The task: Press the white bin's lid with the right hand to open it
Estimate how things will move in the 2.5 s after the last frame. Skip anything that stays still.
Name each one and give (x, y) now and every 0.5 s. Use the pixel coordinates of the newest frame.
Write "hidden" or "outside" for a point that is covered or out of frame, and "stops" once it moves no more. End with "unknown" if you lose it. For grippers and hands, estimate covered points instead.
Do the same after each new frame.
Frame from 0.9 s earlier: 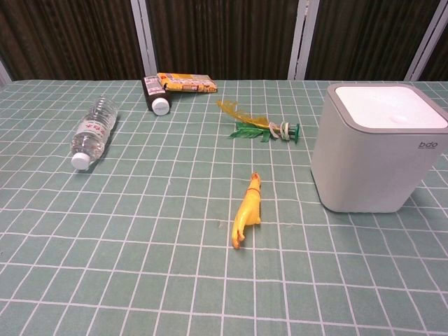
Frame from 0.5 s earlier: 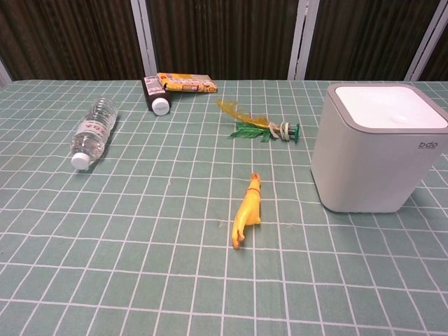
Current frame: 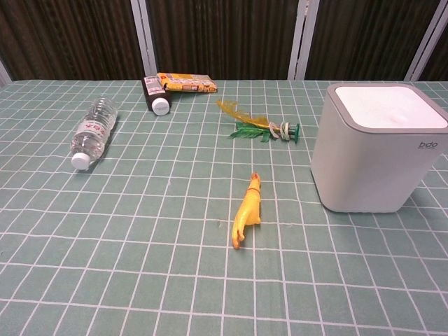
white bin lid: (389, 107) (389, 107) (388, 107) (386, 107) (390, 92) (384, 73)

